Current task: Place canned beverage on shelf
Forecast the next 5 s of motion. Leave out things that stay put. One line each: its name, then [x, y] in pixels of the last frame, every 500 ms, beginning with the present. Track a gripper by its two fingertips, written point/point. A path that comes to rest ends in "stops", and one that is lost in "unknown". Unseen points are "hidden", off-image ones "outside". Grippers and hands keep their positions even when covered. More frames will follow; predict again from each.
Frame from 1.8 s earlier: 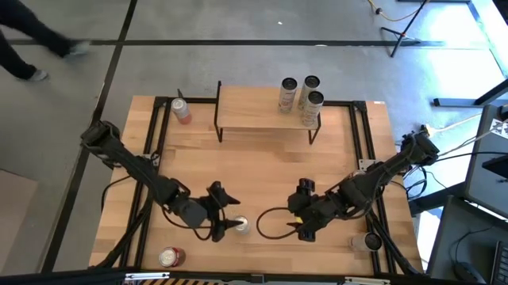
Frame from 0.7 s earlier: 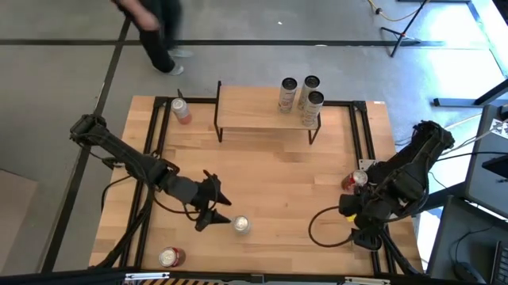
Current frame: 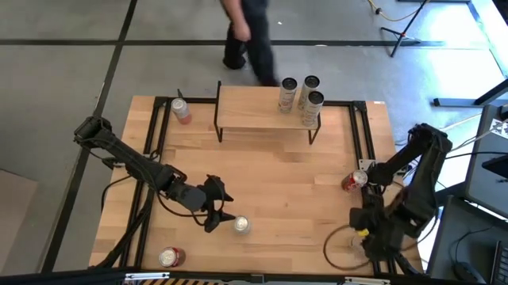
tall silver can with black lid: [365, 242] hidden hidden hidden hidden hidden hidden hidden [294, 194] stops
robot's left gripper: [234, 202]/[235, 218] [234, 200]/[236, 216] [234, 200]/[236, 216] [234, 199]/[236, 215] [234, 199]/[236, 215] [234, 198]/[236, 214] [215, 183]/[216, 200] [208, 182]/[207, 199] stops
robot's right gripper: [361, 244]/[361, 222] [369, 251]/[368, 229] [372, 252]/[373, 230] [370, 252]/[372, 230] [366, 252]/[368, 231] [359, 248]/[359, 234] [318, 216]/[321, 202] [300, 197]/[304, 185] [297, 199]/[301, 185] [297, 206]/[303, 186] [297, 204]/[305, 185]

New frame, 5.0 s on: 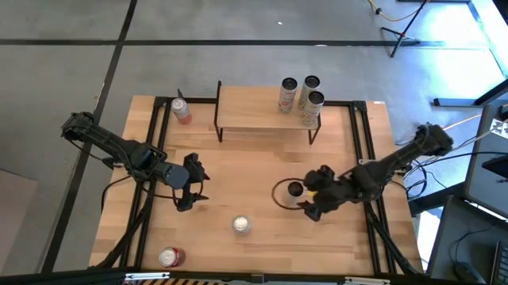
tall silver can with black lid: [294, 195] [294, 195] [294, 195] [294, 195] hidden hidden hidden [289, 120] [288, 117] [287, 113] [286, 110]
robot's left gripper: [210, 181]/[209, 198] [209, 181]/[210, 198] [209, 181]/[210, 197] [209, 179]/[211, 195] [209, 179]/[208, 196] [203, 172]/[202, 189] stops
robot's right gripper: [297, 204]/[305, 185] [304, 204]/[310, 186] [291, 202]/[299, 182] [282, 199]/[293, 181] [281, 193]/[288, 183] [272, 152]/[282, 143] [277, 117]/[288, 110] [277, 111]/[287, 104] [278, 106]/[290, 100] [275, 105]/[292, 97] [277, 101]/[295, 93]

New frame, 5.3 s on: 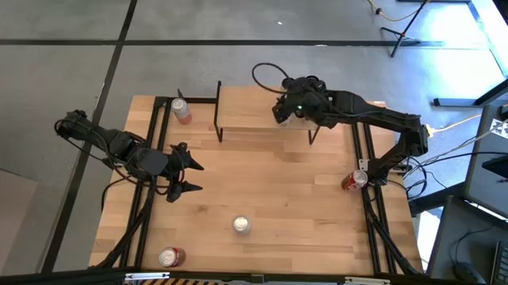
robot's left gripper: [204, 171]/[203, 188] [205, 172]/[203, 190] [212, 148]/[215, 164] [197, 118]/[208, 128] [224, 158]/[230, 171] [231, 193]/[234, 209] [235, 211]/[243, 229] [235, 219]/[250, 228] [235, 217]/[250, 226] stops
robot's right gripper: [278, 100]/[295, 90] [271, 137]/[285, 121] [294, 154]/[307, 138] [309, 166]/[319, 150] [311, 173]/[320, 157] [297, 187]/[305, 172] [304, 217]/[308, 198] stops

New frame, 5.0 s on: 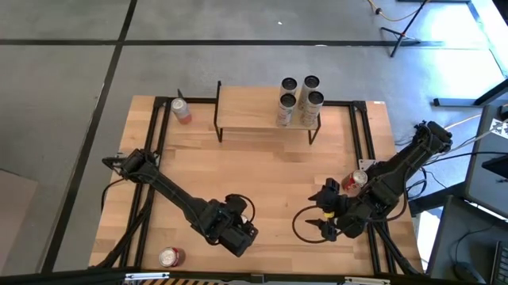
short silver and orange can: [241, 226] [244, 226] [248, 226] [250, 228] hidden [253, 206] [251, 210] [250, 213] [250, 214] [250, 214] hidden
robot's left gripper: [235, 215]/[250, 225] [236, 220]/[249, 231] [245, 217]/[247, 231] [257, 222]/[248, 233] [253, 206]/[260, 217] [246, 205]/[258, 209] [244, 207]/[258, 214] [249, 202]/[252, 221] [259, 205]/[246, 220] [260, 207]/[246, 220] [256, 201]/[254, 214]
robot's right gripper: [306, 220]/[309, 201] [306, 220]/[309, 200] [306, 220]/[309, 200] [303, 224]/[306, 204] [296, 219]/[302, 201] [294, 219]/[300, 201] [295, 221]/[300, 203] [295, 224]/[300, 205] [293, 225]/[300, 208] stops

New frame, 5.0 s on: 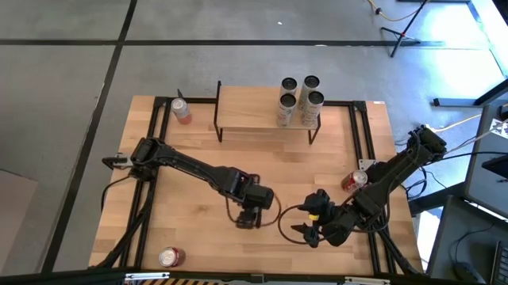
short silver and orange can: hidden hidden hidden hidden hidden hidden hidden hidden hidden [270, 144] [270, 131]
robot's left gripper: [256, 201]/[254, 214] [235, 205]/[246, 213] [229, 205]/[243, 213] [235, 206]/[245, 222] [242, 204]/[238, 223] [242, 206]/[238, 224] [244, 208]/[242, 224] [246, 202]/[245, 218] [257, 155]/[259, 171] [272, 129]/[272, 144] [279, 116]/[280, 131]
robot's right gripper: [292, 226]/[298, 209] [294, 228]/[299, 209] [296, 230]/[299, 211] [295, 231]/[299, 211] [294, 231]/[298, 212] [292, 229]/[298, 211] [292, 228]/[298, 211] [294, 229]/[298, 210] [292, 190]/[297, 172] [286, 149]/[288, 144] [280, 140]/[280, 139]

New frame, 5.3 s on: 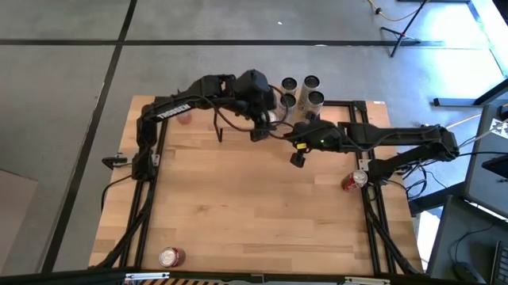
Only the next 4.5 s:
short silver and orange can: [269, 123] [265, 106] [264, 101] stops
robot's left gripper: [273, 110]/[275, 125] [268, 87]/[270, 101] [270, 91]/[272, 103] [268, 88]/[271, 101] [271, 86]/[274, 101] [266, 78]/[270, 94] [237, 70]/[244, 85] [195, 66]/[207, 79] [187, 86]/[199, 96] [181, 89]/[197, 99]
robot's right gripper: [283, 137]/[284, 136] [288, 139]/[289, 139] [289, 142]/[289, 141] stops

